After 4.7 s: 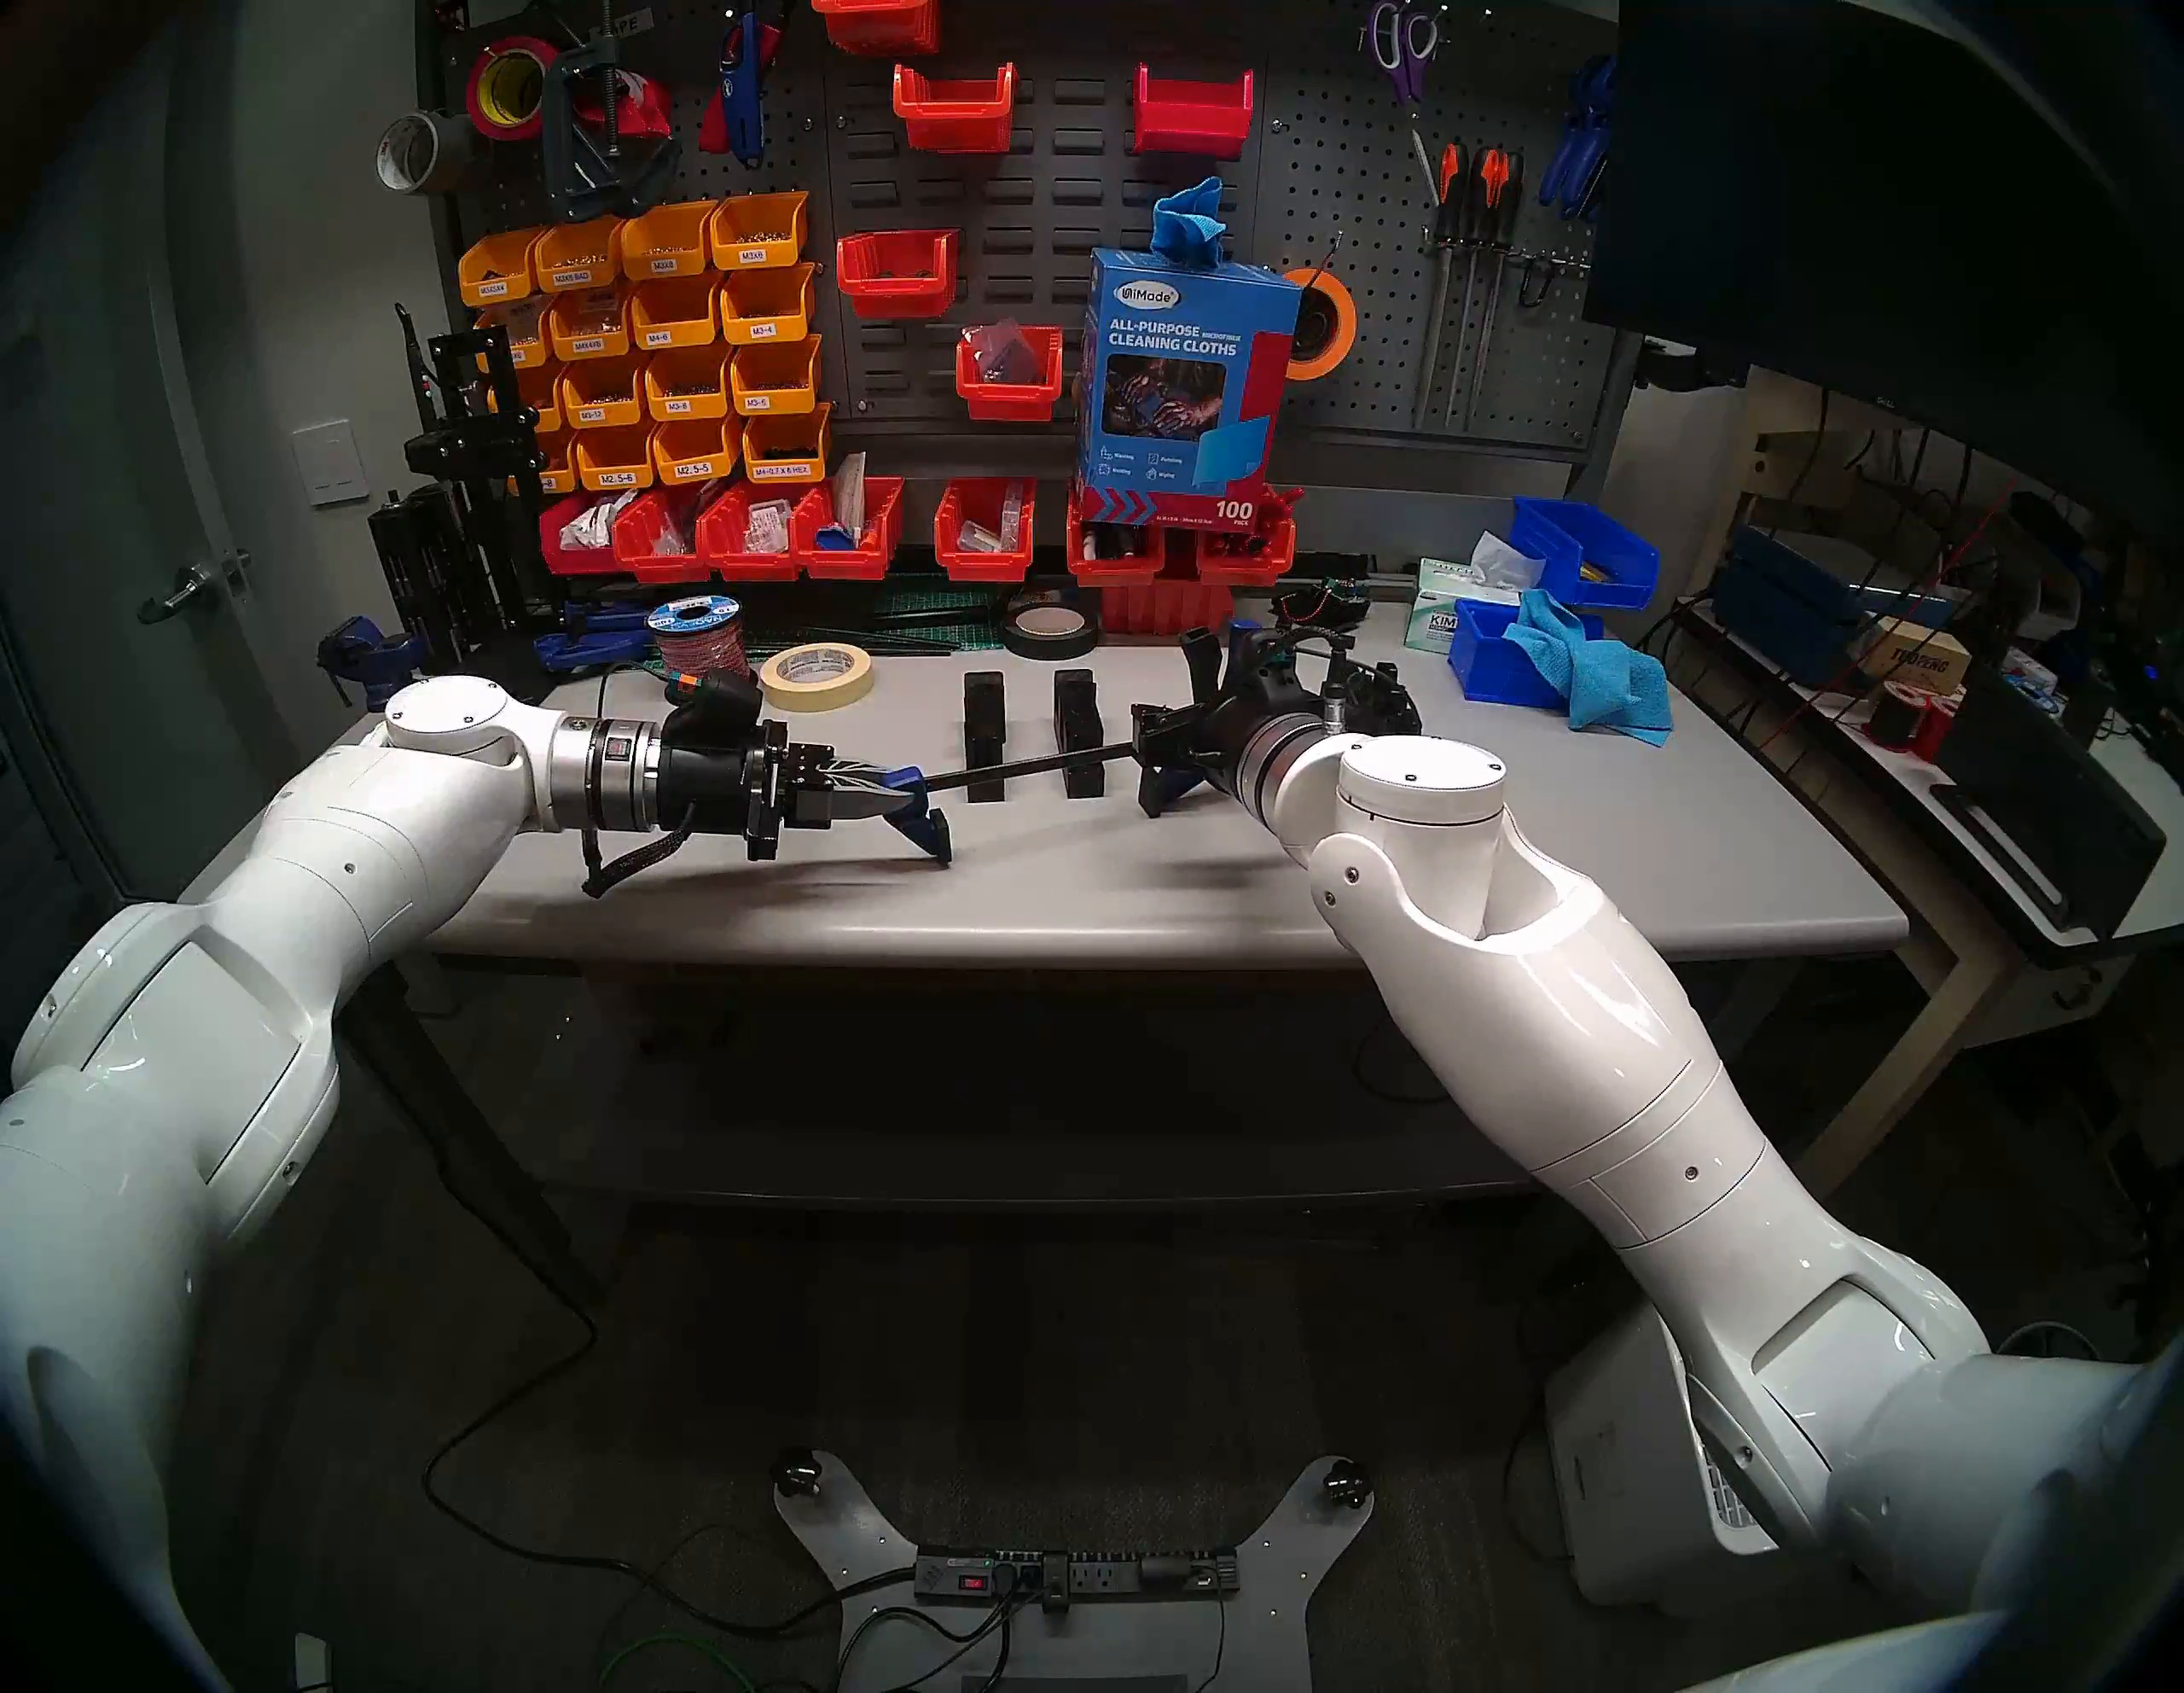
robot's right gripper: (1256, 709)/(1161, 717) (1265, 703)/(1170, 711) (1275, 710)/(1181, 719) (1272, 715)/(1179, 725) (1278, 706)/(1184, 716) (1281, 700)/(1186, 710) (1258, 705)/(1208, 710) stops

